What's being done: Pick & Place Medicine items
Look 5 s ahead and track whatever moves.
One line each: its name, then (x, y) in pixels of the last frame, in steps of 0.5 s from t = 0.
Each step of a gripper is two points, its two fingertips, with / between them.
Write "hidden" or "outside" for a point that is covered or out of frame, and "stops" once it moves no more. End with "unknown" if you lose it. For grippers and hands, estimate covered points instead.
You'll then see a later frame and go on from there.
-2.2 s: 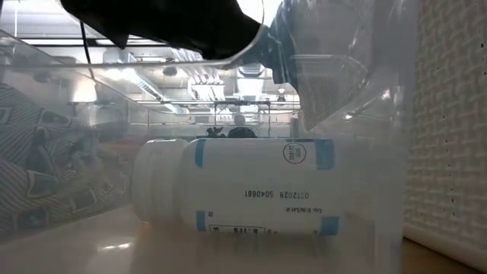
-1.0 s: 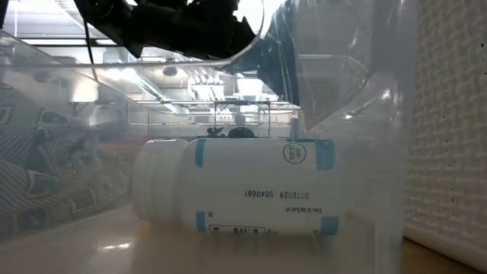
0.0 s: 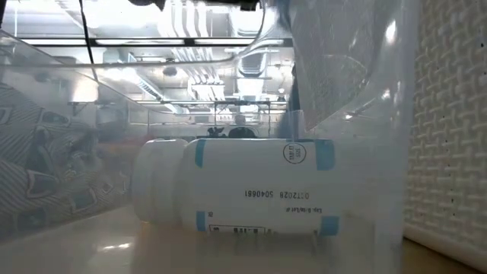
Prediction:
blue cloth: (306, 65) (297, 47) (293, 26) (292, 17) (290, 17) (289, 16) (289, 16) (289, 15) (289, 19) stops
robot's left gripper: outside outside outside outside outside outside outside outside outside outside (296, 43)/(295, 36)

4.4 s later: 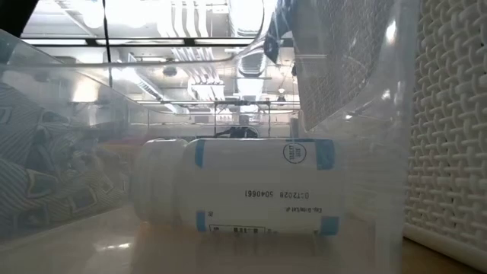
robot's left gripper: outside (303, 39)/(303, 31) (267, 34)/(265, 27) (238, 21)/outside (244, 27)/(255, 2) (254, 29)/outside (262, 36)/(275, 11) (266, 38)/(281, 15) (271, 37)/(282, 17) (279, 21)/(280, 17) (279, 18)/(279, 18)

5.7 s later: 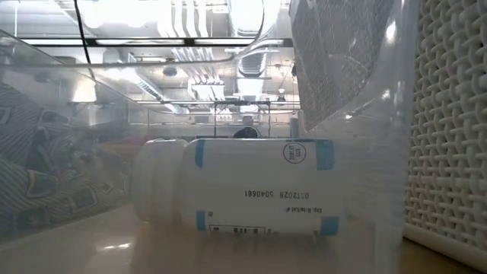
robot's left gripper: outside outside outside outside outside outside (281, 19)/(286, 11) (228, 34)/(235, 21) (182, 15)/outside (152, 39)/(141, 15) (107, 46)/(66, 16)

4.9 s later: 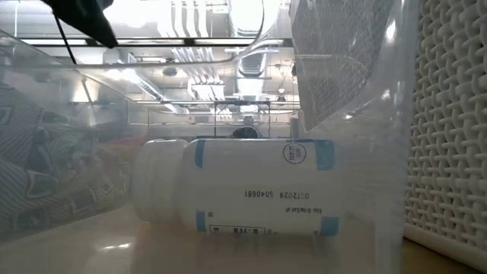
robot's left gripper: (118, 47)/(85, 21) (22, 56)/outside outside outside outside outside outside outside outside outside outside

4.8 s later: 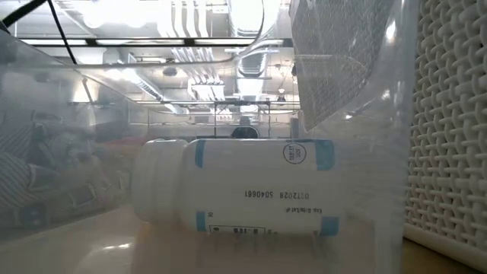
striped car-print cloth: (52, 167) (52, 167) (52, 165) (52, 164) (52, 163) (52, 157) (56, 138) (62, 113) (68, 88) (80, 58) (90, 26)
white medicine bottle: (239, 186) (239, 186) (239, 186) (239, 186) (239, 186) (239, 186) (242, 186) (249, 186) (256, 186) stops
clear plastic bin: (209, 152) (209, 152) (209, 152) (209, 152) (209, 152) (209, 152) (212, 152) (220, 152) (228, 152) stops

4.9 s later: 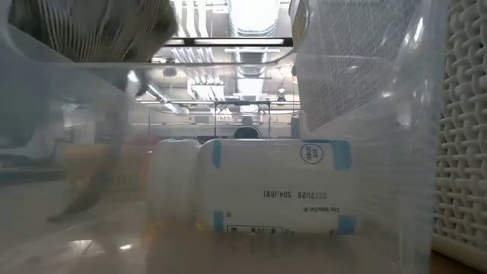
striped car-print cloth: (90, 34) (108, 8) (151, 5) (190, 2) hidden hidden hidden hidden hidden hidden hidden

